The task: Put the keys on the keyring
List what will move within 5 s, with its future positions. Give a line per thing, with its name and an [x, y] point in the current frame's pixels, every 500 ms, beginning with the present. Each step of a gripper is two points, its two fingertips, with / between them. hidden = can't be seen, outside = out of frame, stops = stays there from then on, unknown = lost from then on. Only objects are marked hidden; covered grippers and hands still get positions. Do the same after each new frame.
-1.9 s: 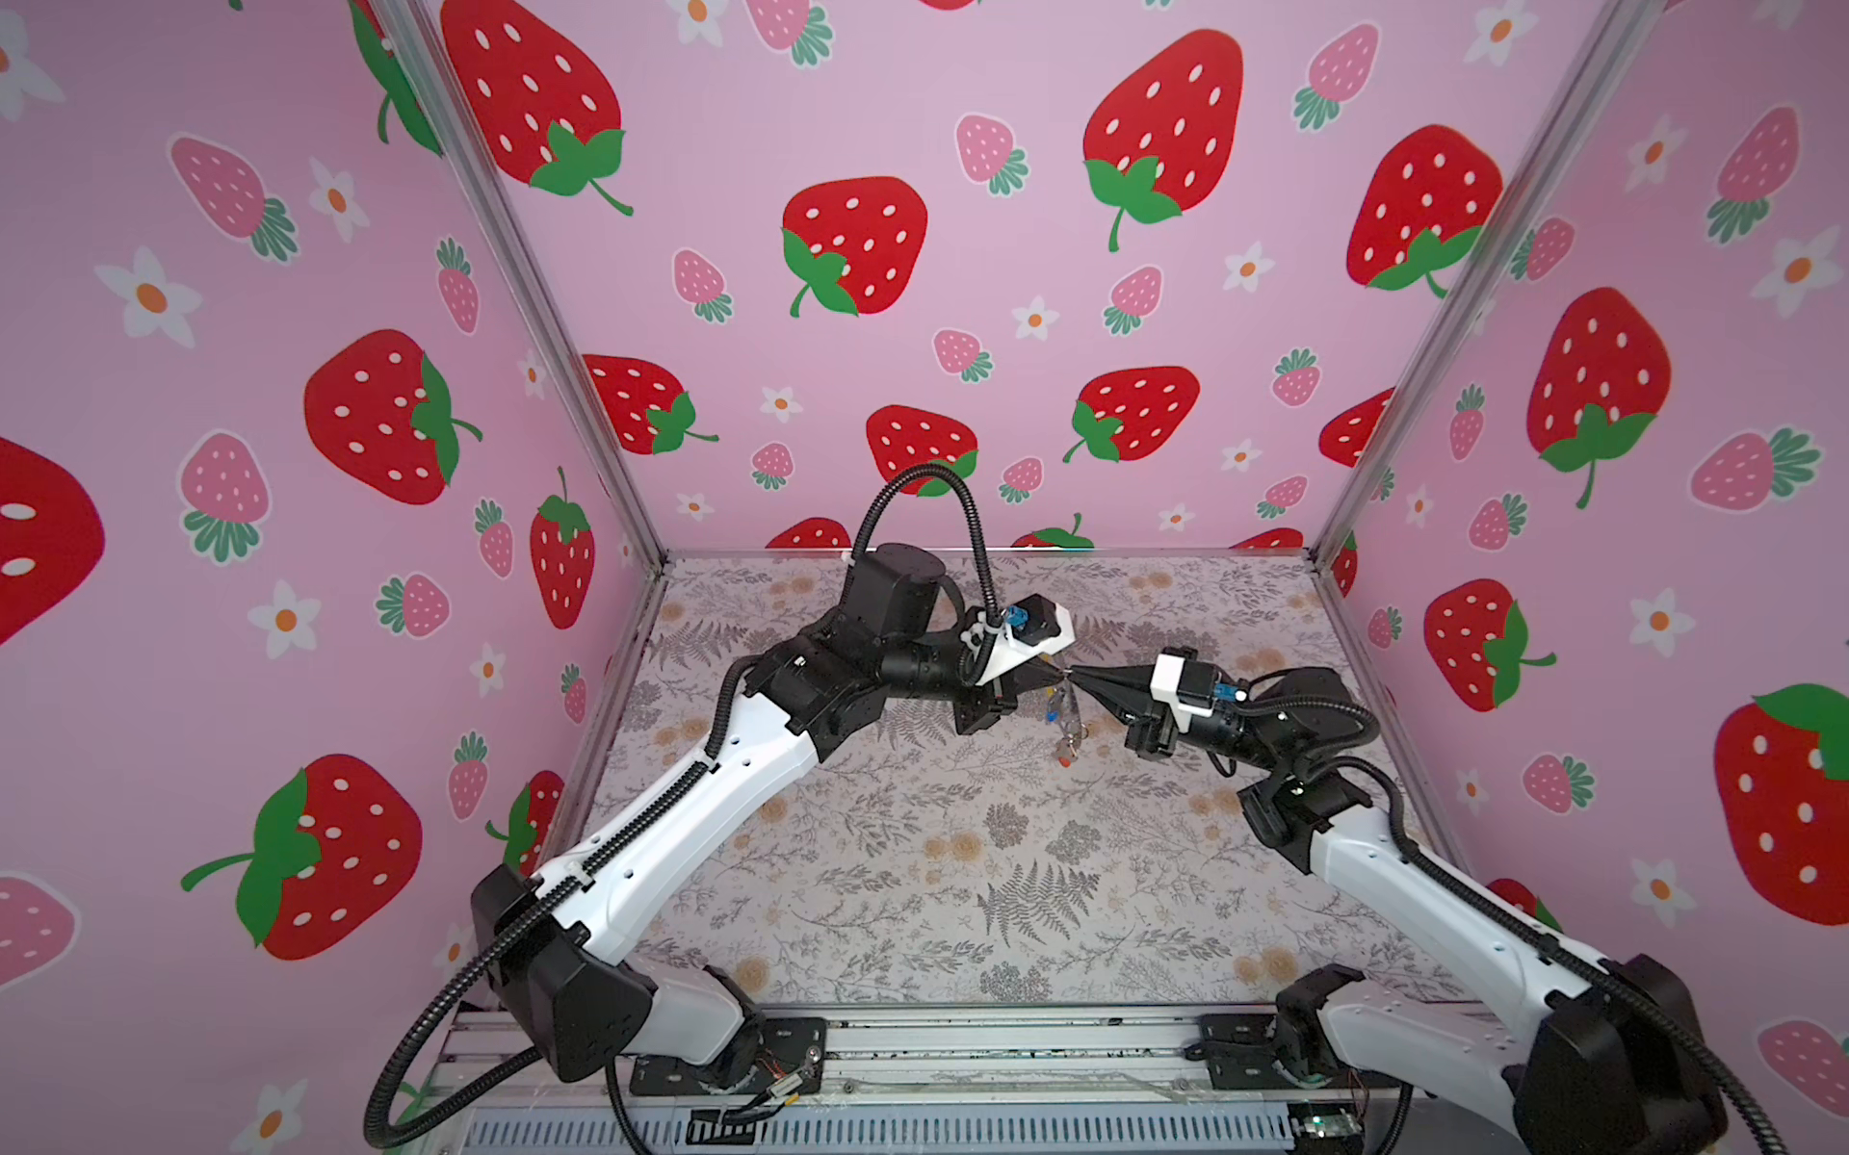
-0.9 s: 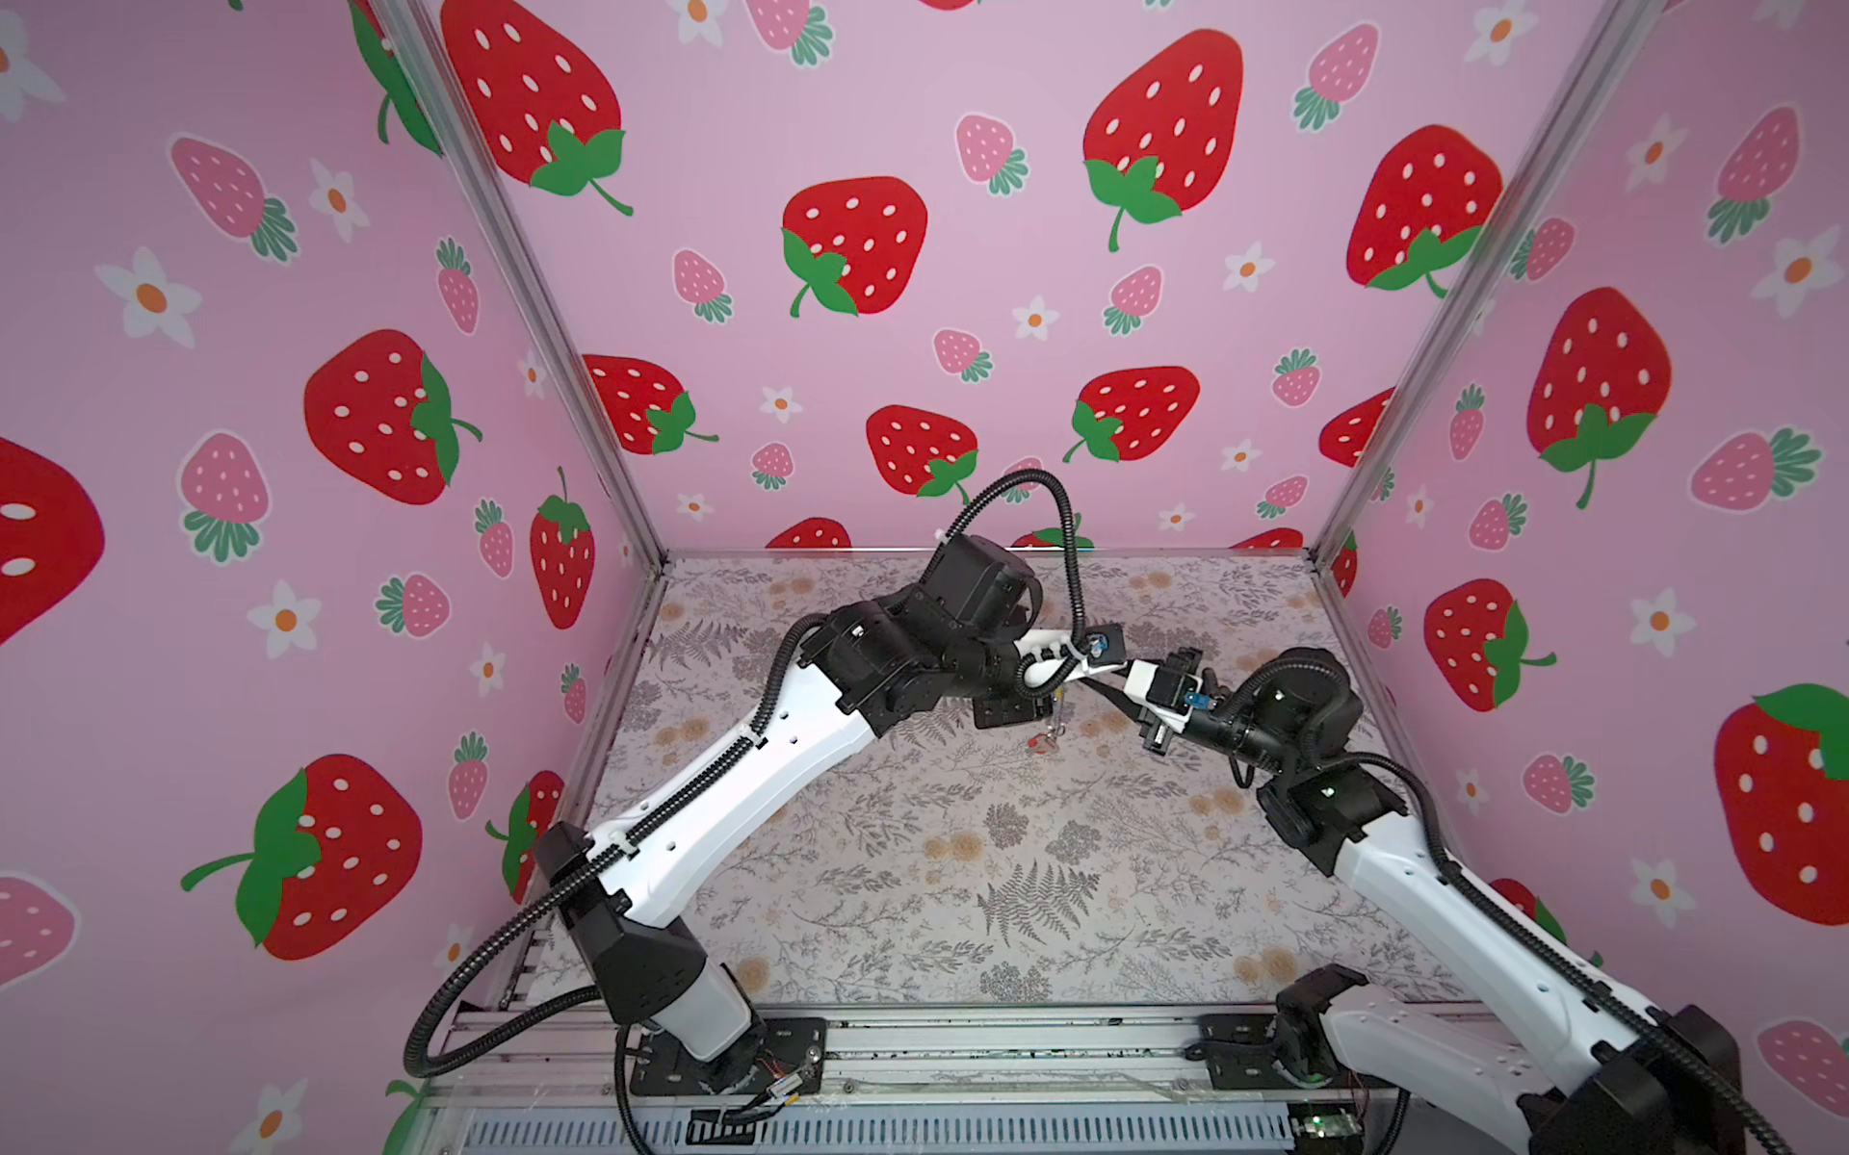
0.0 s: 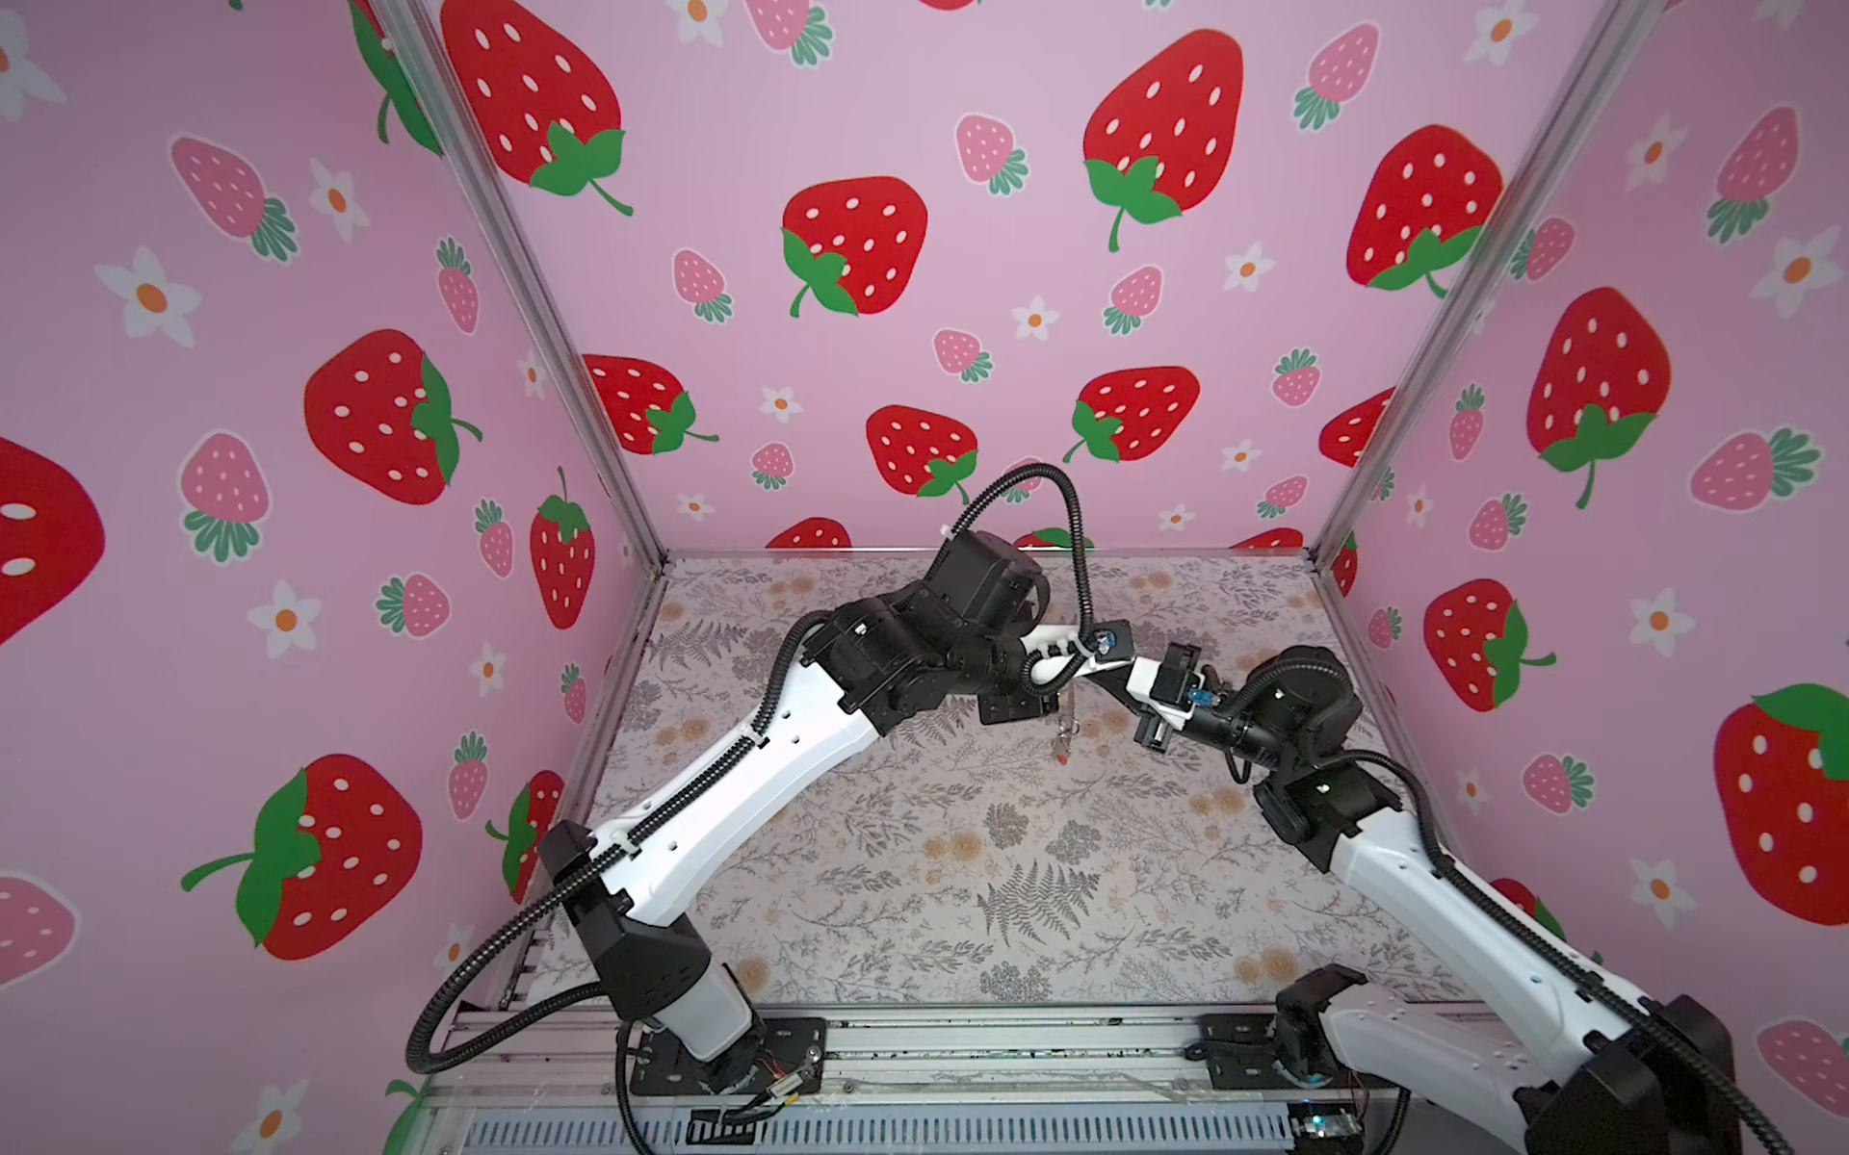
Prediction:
robot's left gripper: [1064, 669]/[1064, 670] [1044, 650]/[1052, 681] [1051, 655]/[1061, 680] [1062, 660]/[1071, 678] [1067, 665]/[1070, 670] [1073, 662]/[1074, 665] [1080, 673]/[1082, 677] [1074, 673]/[1079, 689] [1037, 641]/[1047, 666] [1063, 649]/[1072, 674] [1072, 654]/[1074, 659]

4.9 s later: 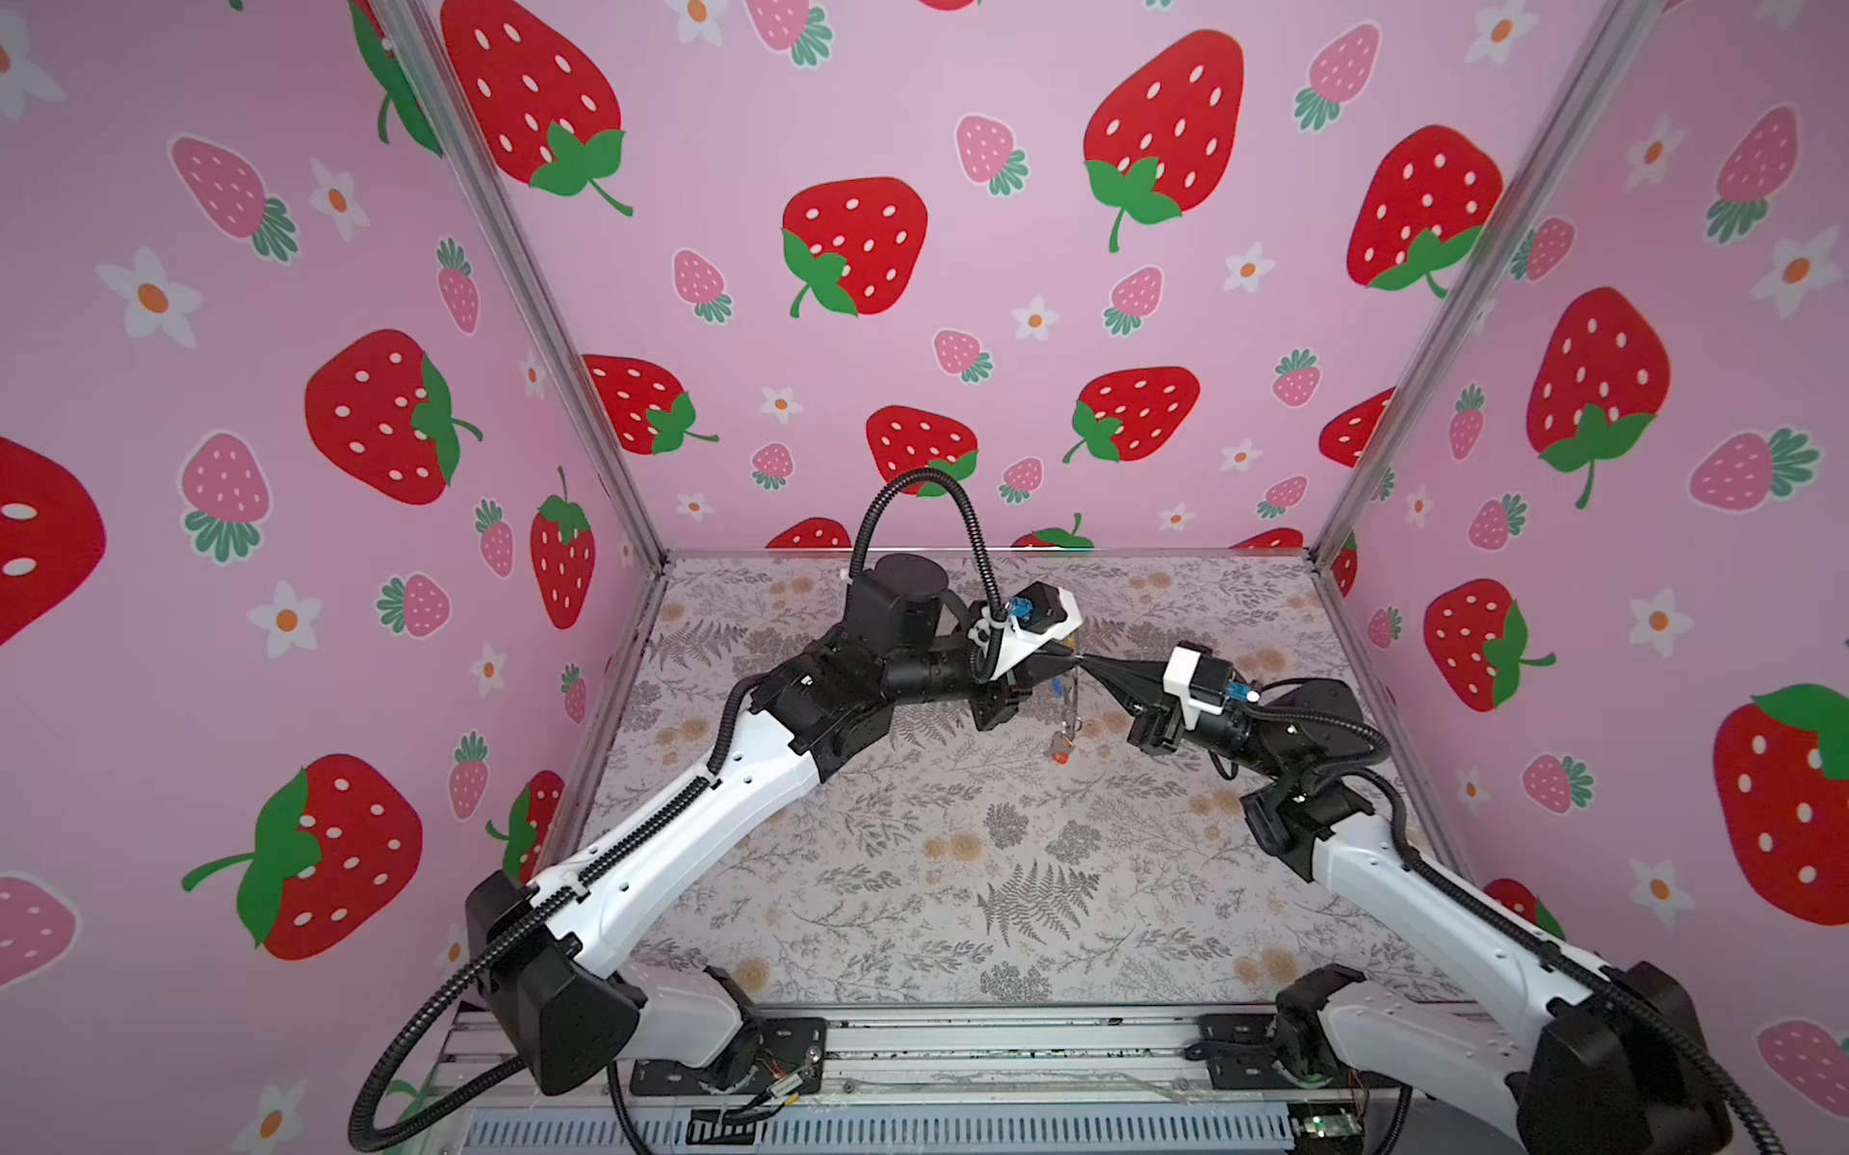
robot's left gripper: [1070, 653]/[1073, 663] [1073, 660]/[1074, 660] [1066, 649]/[1066, 649] [1056, 661]/[1056, 662] [1063, 658]/[1063, 659] [1065, 659]/[1065, 660] [1065, 658]/[1065, 658] [1063, 650]/[1065, 666] [1033, 634]/[1046, 667] [1055, 634]/[1066, 655] [1070, 648]/[1074, 656]

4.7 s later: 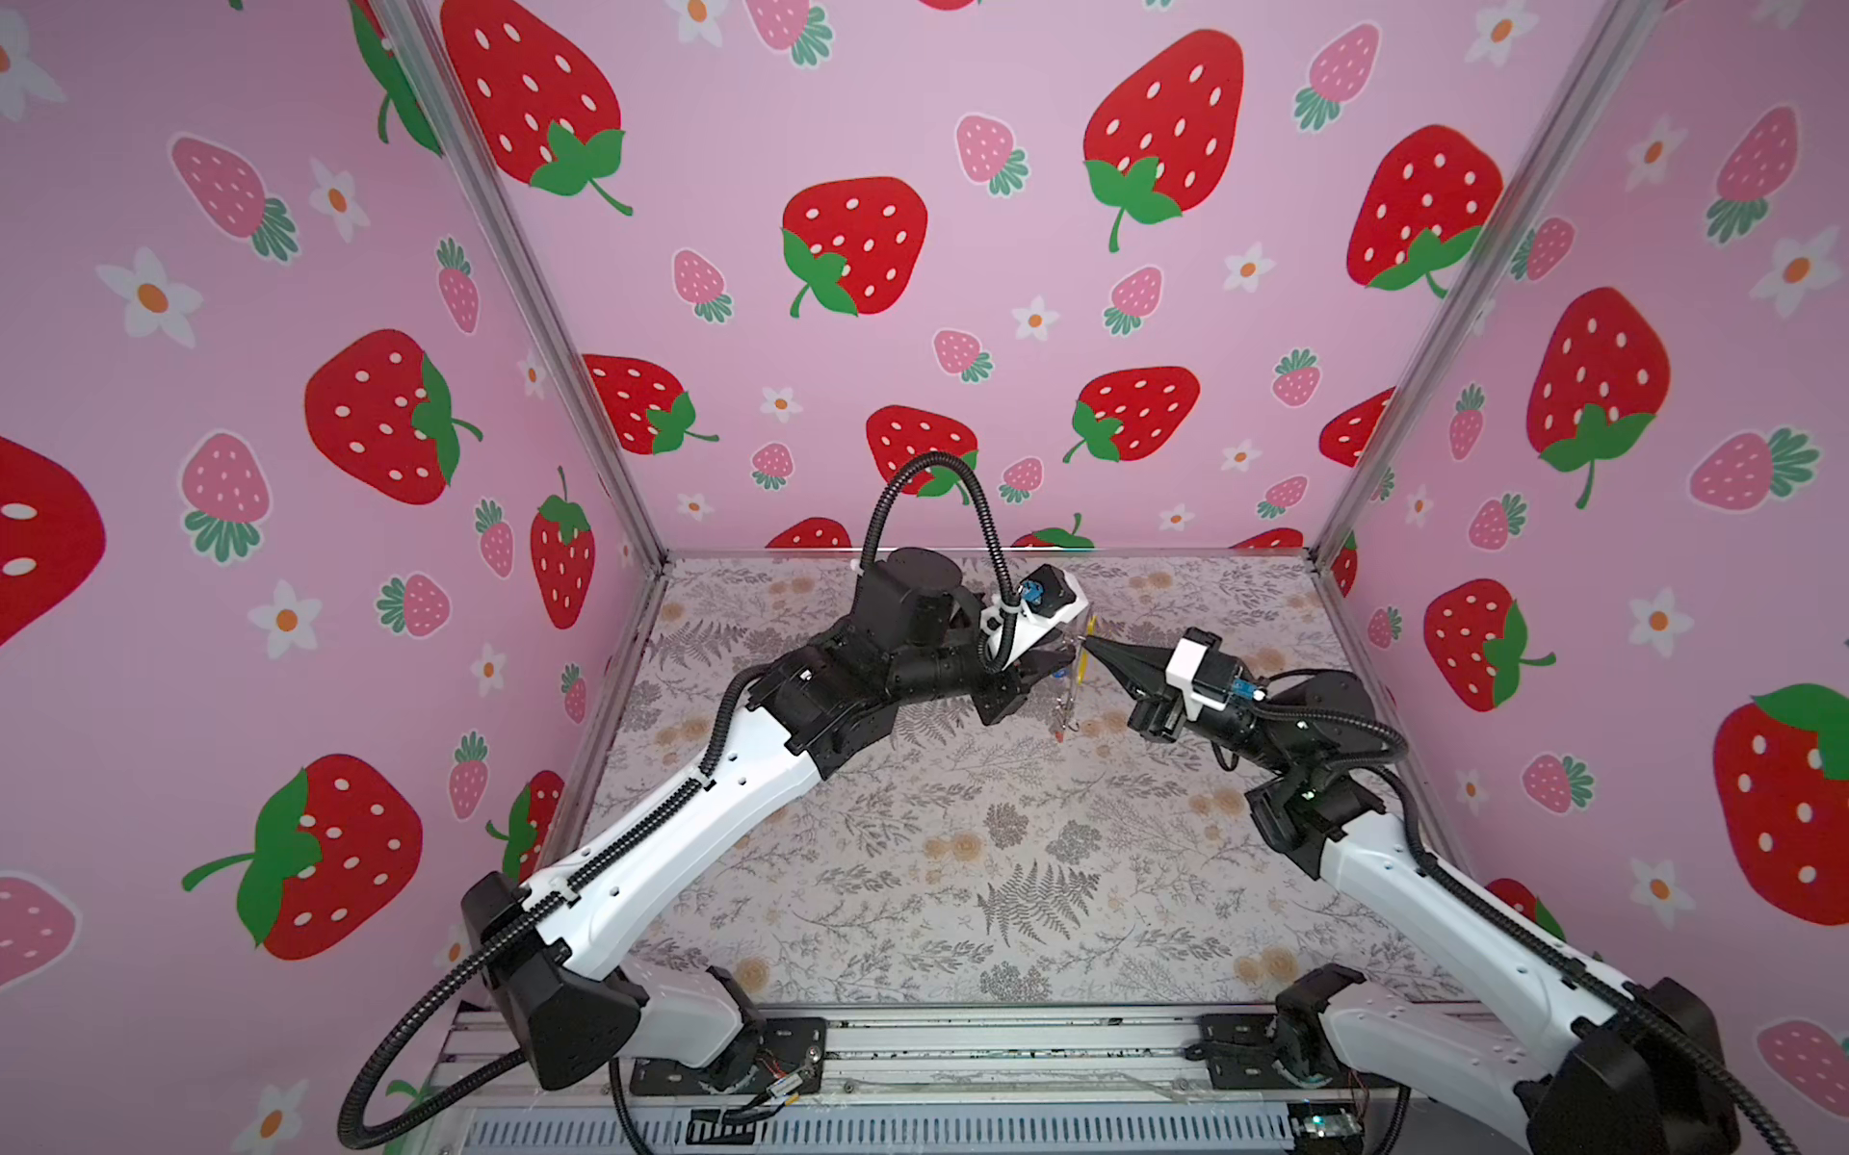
large metal keyring with yellow sleeve: [1078, 670] [1088, 674] [1098, 679] [1105, 684] [1074, 676] [1067, 681] [1064, 684] [1059, 684] [1049, 687] [1032, 698] [1034, 708]
key with red tag: [1057, 719] [1062, 722] [1066, 725] [1074, 730] [1057, 723] [1057, 732] [1043, 724] [1034, 720] [1026, 725] [1026, 741] [1054, 737]
robot's left gripper: [1061, 637]/[1072, 658] [1077, 654]/[1078, 657] [1085, 658]/[1087, 661] [1093, 664]/[1094, 667] [1069, 664]/[1071, 667] [1058, 657]/[1059, 660] [1061, 659]/[1062, 662] [1061, 657]/[1062, 660] [1052, 651]/[1053, 655] [1028, 668]/[1028, 671] [1040, 692]/[1040, 694]
robot's right gripper: [1087, 637]/[1087, 637] [1089, 636]/[1089, 636] [1089, 636]/[1089, 636] [1089, 638]/[1089, 638] [1090, 642]/[1090, 642] [1085, 649]/[1085, 649] [1082, 652]/[1082, 652] [1080, 652]/[1080, 652] [1075, 651]/[1075, 651] [1071, 682]/[1090, 654] [1167, 659]/[1205, 644]

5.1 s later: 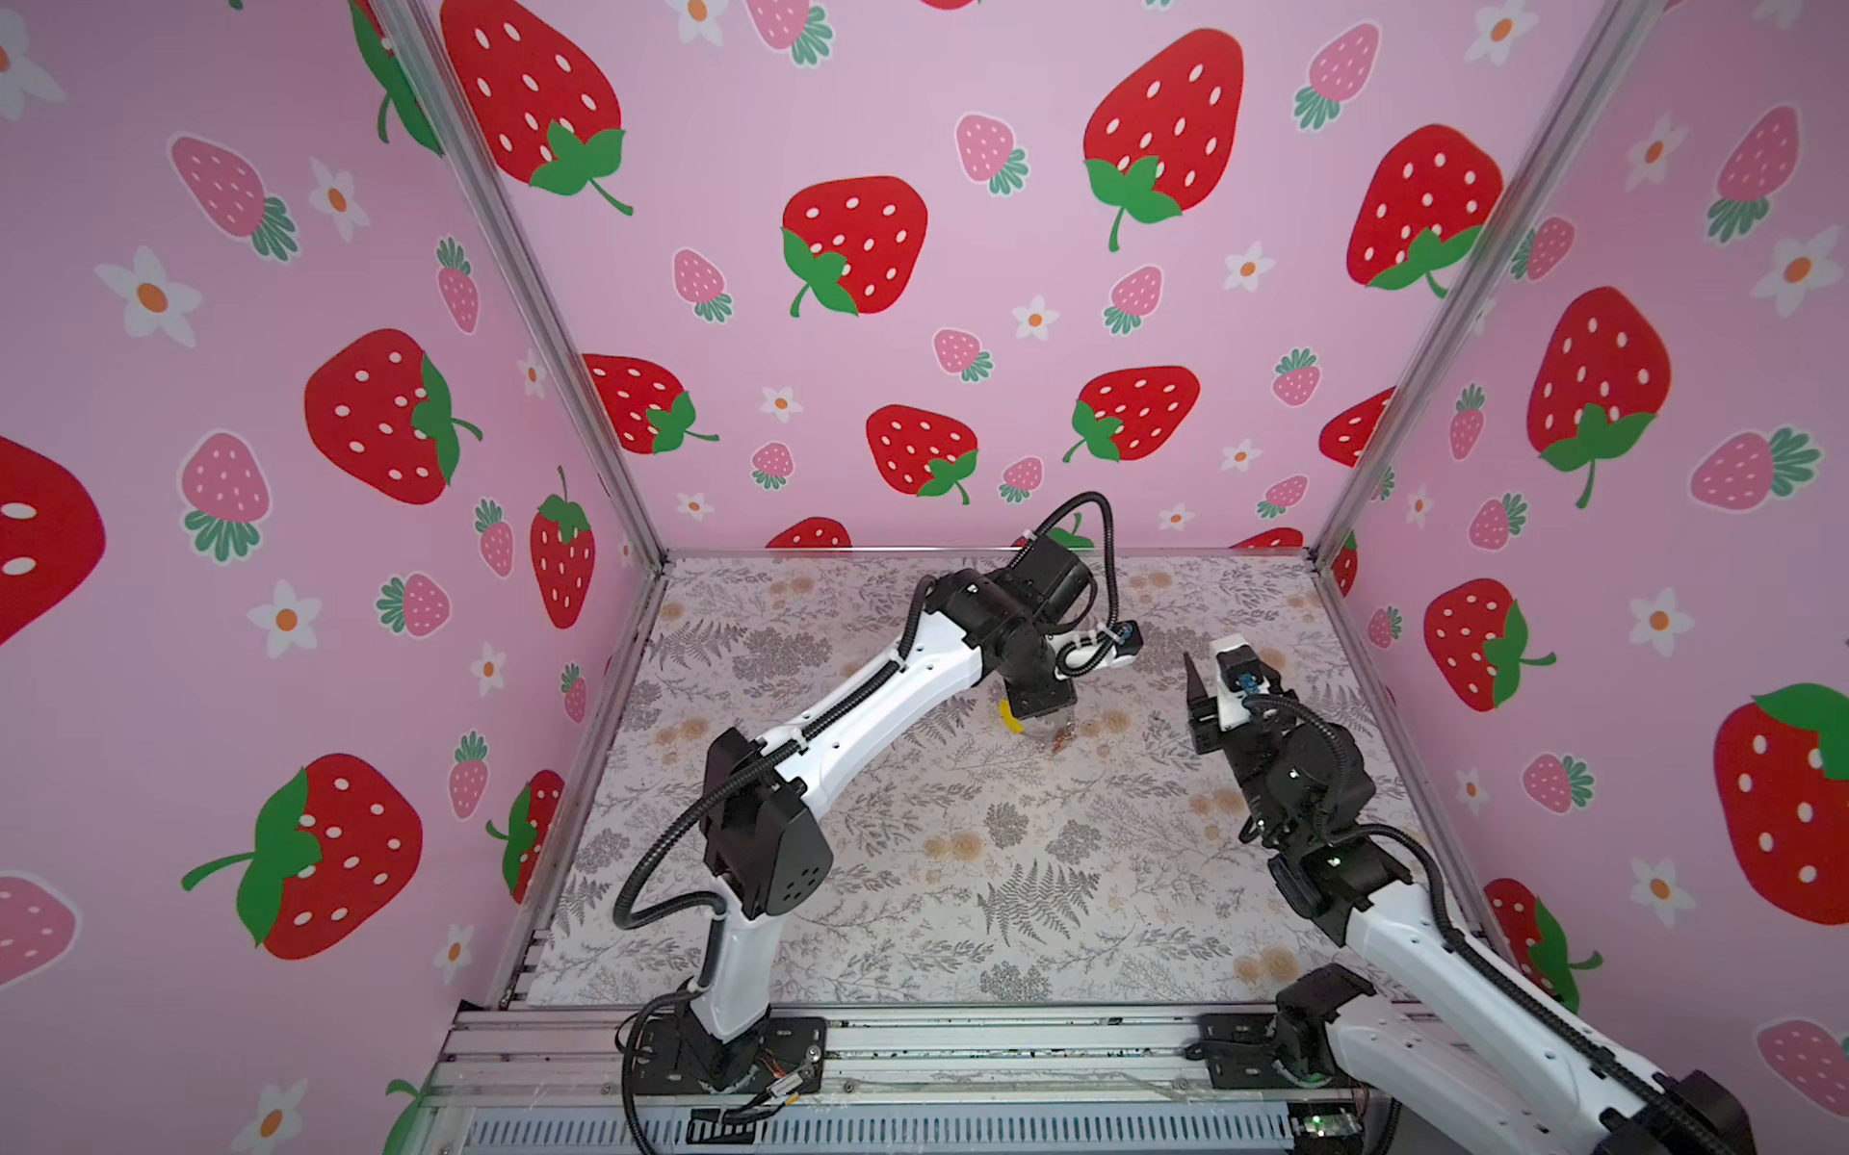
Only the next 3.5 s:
large metal keyring with yellow sleeve: [1034, 710] [1045, 748] [1045, 771] [1029, 771] stops
key with red tag: [1060, 736] [1049, 760] [1044, 776] stops
robot's left gripper: [1058, 690]/[1059, 692] [1049, 728]/[1050, 731] [989, 785]/[990, 787] [952, 791]/[959, 808] [892, 752]/[910, 770] [742, 736]/[813, 739] [731, 731]/[797, 726] [741, 712]/[805, 709]
robot's right gripper: [1188, 656]/[1229, 645] [1209, 668]/[1250, 660] [1195, 677]/[1234, 667] [1185, 682]/[1223, 670] [1178, 682]/[1225, 668] [1234, 712]/[1310, 716] [1203, 714]/[1273, 711] [1205, 702]/[1275, 699]

